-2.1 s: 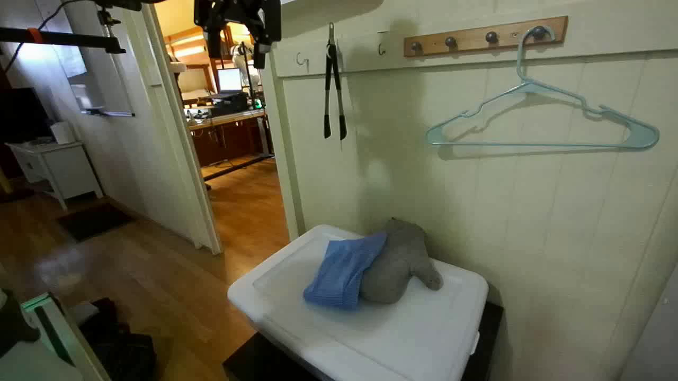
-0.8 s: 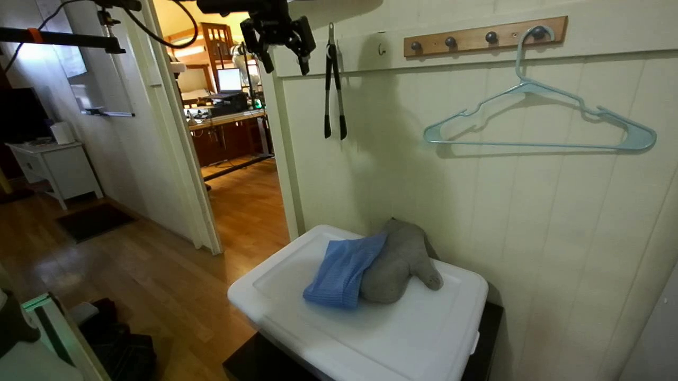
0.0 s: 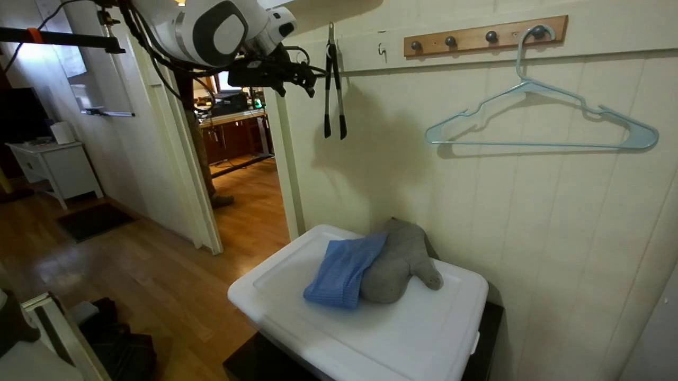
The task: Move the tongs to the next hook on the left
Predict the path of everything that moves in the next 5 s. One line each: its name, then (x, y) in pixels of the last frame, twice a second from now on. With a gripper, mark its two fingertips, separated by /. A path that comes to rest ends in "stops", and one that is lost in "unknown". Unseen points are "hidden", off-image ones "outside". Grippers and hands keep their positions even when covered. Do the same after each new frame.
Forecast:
gripper: (312, 95)/(285, 95) (313, 95)/(287, 95) (317, 90)/(291, 90) (323, 86)/(298, 86) (327, 84)/(302, 84) (330, 84)/(309, 84) (330, 83)/(323, 83) (334, 84)/(329, 84) (332, 83)/(314, 83) (332, 84)/(308, 85) (330, 89)/(307, 89)

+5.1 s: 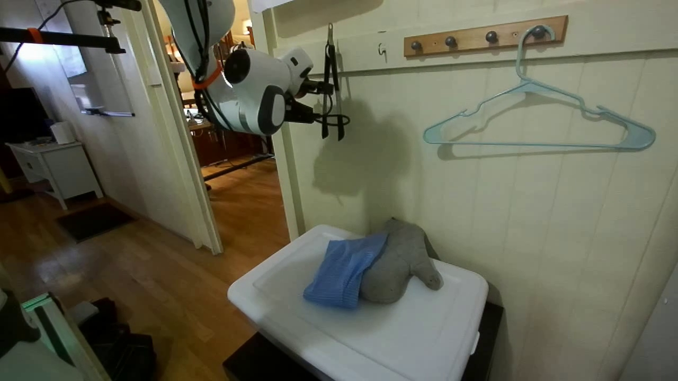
black tongs: (332, 85) (331, 84) (330, 84) (329, 84) (329, 84) (329, 84) (331, 81) (329, 75) (327, 70) (326, 69) (321, 66)
gripper: (330, 91)/(306, 91) (330, 98)/(307, 97) (328, 94)/(305, 92) (329, 90)/(305, 88) (327, 83)/(307, 81) (328, 81)/(322, 80) (329, 79)/(327, 79) (327, 69)/(324, 69) (323, 67)/(321, 67) stops

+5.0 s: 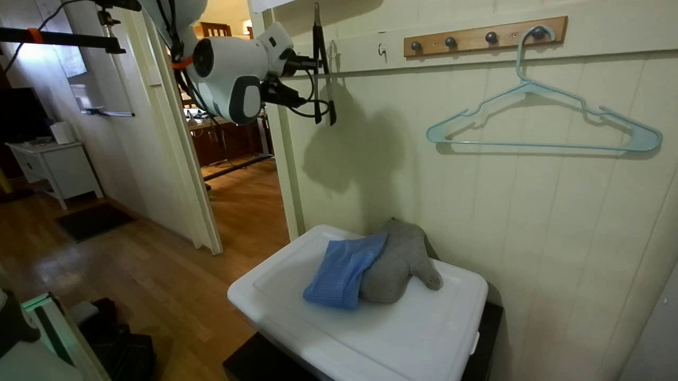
black tongs: (321, 66) (306, 65) (301, 70) (296, 72) (296, 71) (300, 73) (303, 76) (305, 83) (307, 89) (308, 94) (309, 94)
gripper: (320, 63)/(317, 63) (303, 62)/(301, 62) (300, 69)/(298, 69) (294, 69)/(291, 69) (295, 69)/(293, 69) (299, 70)/(297, 70) (301, 73)/(299, 73) (303, 82)/(301, 82) (305, 84)/(300, 84) (305, 85)/(287, 85) (306, 94)/(284, 92)

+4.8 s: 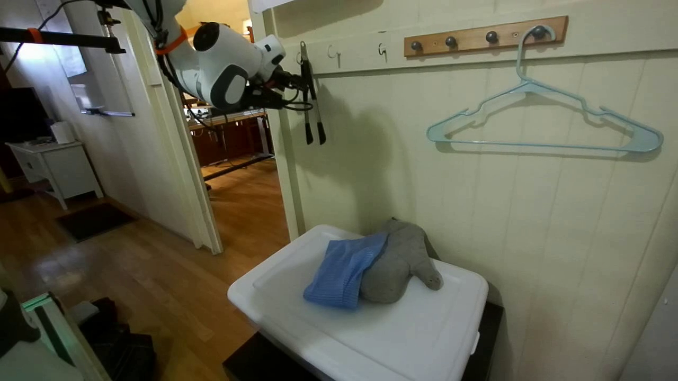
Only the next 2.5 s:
gripper: (306, 90)/(285, 88) (303, 99)/(281, 96) (302, 114)/(278, 110) (293, 124)/(267, 120) (293, 119)/(265, 116) (286, 100)/(256, 100)

